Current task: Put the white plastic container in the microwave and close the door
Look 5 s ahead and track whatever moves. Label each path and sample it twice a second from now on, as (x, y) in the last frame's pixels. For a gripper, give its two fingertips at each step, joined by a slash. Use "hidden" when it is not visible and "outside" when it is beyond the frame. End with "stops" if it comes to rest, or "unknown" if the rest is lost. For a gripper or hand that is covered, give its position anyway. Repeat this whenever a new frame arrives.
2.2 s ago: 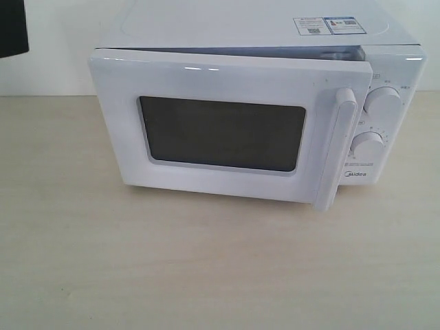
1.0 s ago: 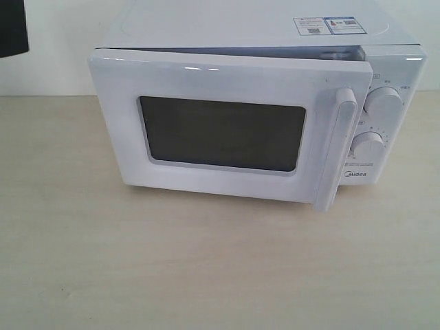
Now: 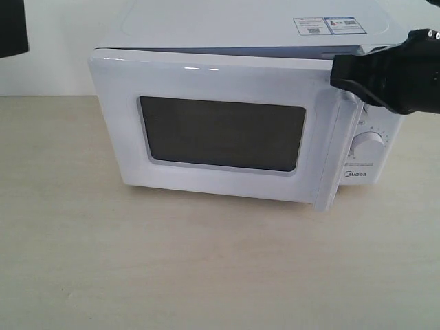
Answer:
white microwave door: (228, 125) (228, 123) (227, 120) (227, 122) (228, 122) (228, 122) (227, 122) (226, 120) (226, 118) stops
robot's right gripper: (336, 74)/(337, 74) (330, 58)/(330, 58) (328, 52)/(328, 52) outside (313, 76)/(313, 76) (301, 60)/(301, 59) (293, 80)/(293, 80) (311, 72)/(311, 72) (311, 68)/(312, 68) (307, 59)/(307, 59) (314, 53)/(315, 53)

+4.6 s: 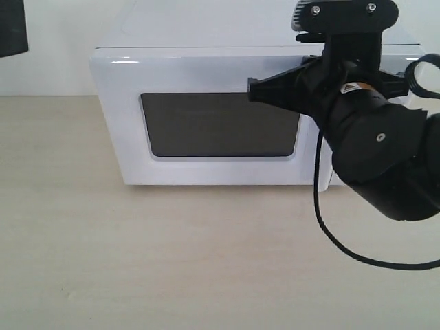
robot's right gripper: (308, 63)/(309, 63) (314, 41)/(314, 41) outside outside outside outside outside outside outside outside outside

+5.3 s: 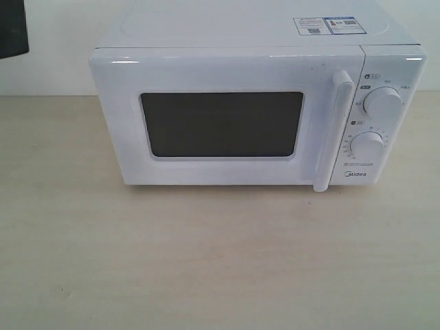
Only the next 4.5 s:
robot's left gripper: (31, 24)/(31, 26) outside outside outside outside outside outside outside stops

